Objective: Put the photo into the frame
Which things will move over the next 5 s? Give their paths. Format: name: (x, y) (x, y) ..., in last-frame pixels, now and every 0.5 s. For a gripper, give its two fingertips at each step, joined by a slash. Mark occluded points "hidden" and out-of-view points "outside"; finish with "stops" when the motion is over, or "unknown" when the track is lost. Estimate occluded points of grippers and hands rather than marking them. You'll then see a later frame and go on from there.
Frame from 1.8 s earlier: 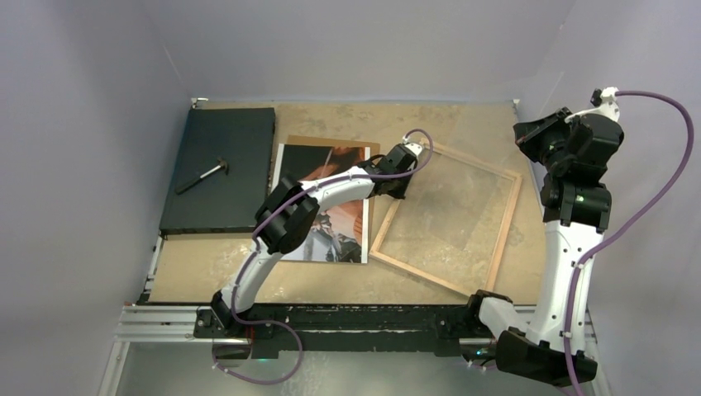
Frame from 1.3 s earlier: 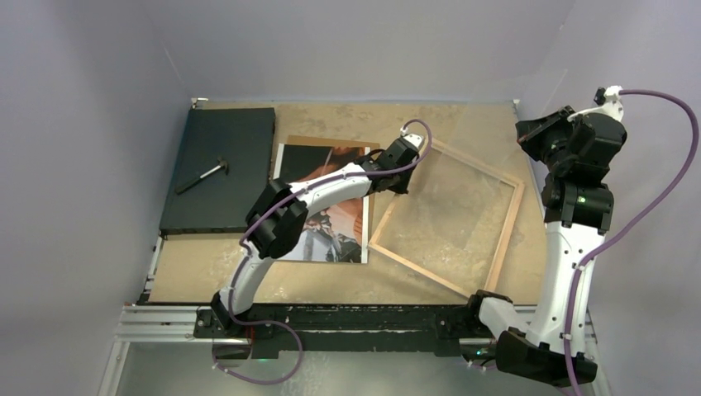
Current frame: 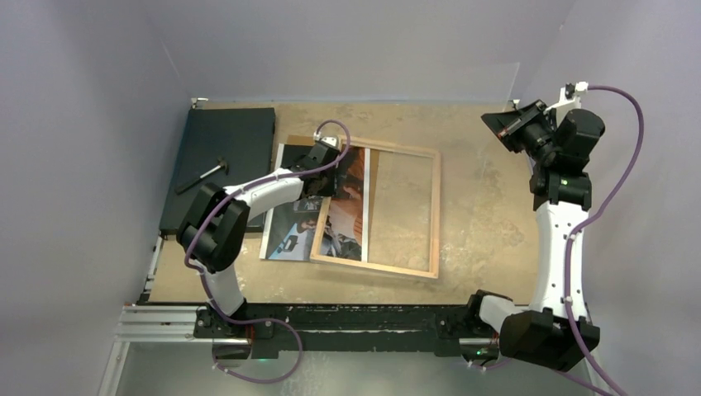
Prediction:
clear glazing sheet: (442, 147) (408, 162) (373, 177) (372, 207) (378, 205) (379, 207) (381, 209) (382, 209) (382, 207) stops
robot's left gripper: (327, 189)/(330, 190) (316, 182)/(343, 183) (262, 135)/(291, 134) (269, 165)/(294, 170) (284, 175)/(306, 182) (300, 186)/(316, 193) (309, 190)/(320, 195) (316, 197)/(322, 199) stops
robot's right gripper: (486, 115)/(486, 115) (452, 116)/(452, 116) (412, 130)/(412, 130) (403, 177)/(403, 177) (418, 170)/(418, 170) (420, 174)/(420, 174) stops

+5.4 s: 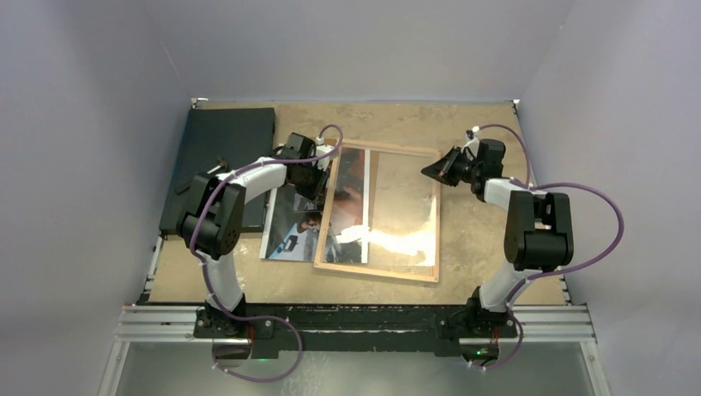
robot's right gripper: (423, 170)/(423, 170) (423, 175)/(423, 175) (425, 175)/(425, 175) (413, 175)/(418, 184) (415, 178)/(419, 184) (406, 169)/(414, 177) (407, 169)/(414, 176) (413, 170)/(413, 170) (412, 163)/(412, 163) (412, 169)/(412, 169) (412, 177)/(412, 177)

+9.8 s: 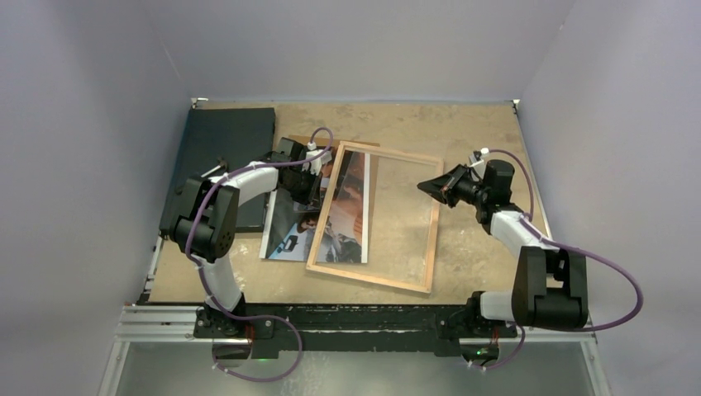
robot's right gripper: (418, 185)/(418, 185) (417, 183)/(417, 183) (416, 183)/(416, 183) (414, 181)/(414, 181) (403, 175)/(403, 175) (401, 174)/(401, 174) (399, 180)/(402, 184) (399, 177)/(417, 192) (406, 176)/(428, 189) (406, 185)/(430, 197) (403, 186)/(428, 196)

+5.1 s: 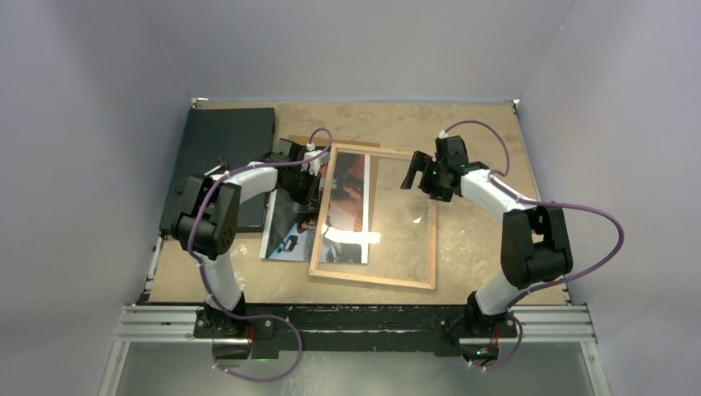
wooden picture frame: (378, 216) (378, 215) (377, 214) (377, 214) (377, 214) (378, 214) (380, 215) (392, 216) (411, 217) (431, 218) (436, 219)
clear glazing sheet: (378, 216) (378, 215) (377, 214) (377, 214) (377, 214) (378, 214) (380, 215) (392, 216) (411, 217) (431, 218) (436, 219)
robot's left gripper: (320, 207)/(321, 207) (320, 207)/(321, 207) (318, 206)/(319, 206) (318, 206)/(319, 206) (318, 206)/(319, 207) (318, 206)/(319, 207) (318, 210)/(319, 210) (333, 213)/(333, 213) (357, 204)/(358, 205) (378, 204)/(379, 204) (355, 181)/(356, 181)
robot's right gripper: (401, 187)/(427, 196) (400, 188)/(426, 197) (400, 189)/(427, 196) (401, 190)/(429, 195) (406, 204)/(429, 208) (410, 220)/(428, 224) (417, 214)/(438, 221) (426, 202)/(447, 212) (432, 197)/(454, 207) (433, 196)/(456, 207) (406, 193)/(427, 202)

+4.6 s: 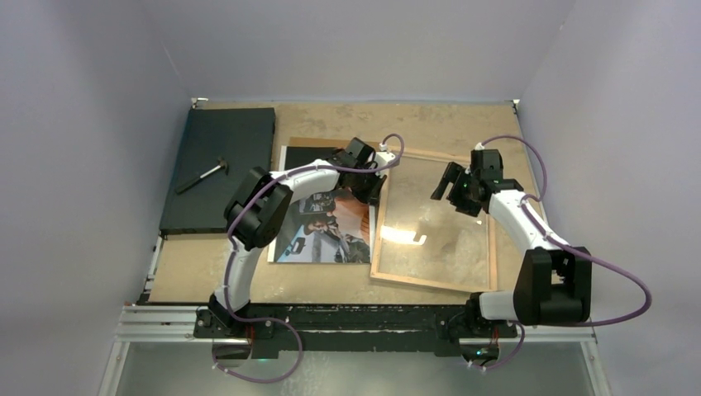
wooden picture frame: (436, 219) (436, 219) (437, 220) (443, 222) (448, 223) stops
clear glazing sheet: (436, 219) (436, 219) (437, 220) (443, 222) (448, 223) stops
robot's left gripper: (378, 204)/(379, 205) (326, 158)/(328, 159) (292, 182)/(295, 183) (290, 192)/(292, 193) (284, 184)/(287, 186) (271, 191)/(273, 192) (284, 199)/(285, 200) stops
robot's right gripper: (433, 197)/(456, 208) (387, 193)/(408, 201) (348, 198)/(370, 202) (362, 208)/(385, 212) (362, 219)/(385, 224) (361, 227)/(384, 233) (361, 236)/(382, 244) (359, 249)/(380, 256) (357, 250)/(375, 258) (358, 249)/(371, 255) (358, 256)/(373, 264)

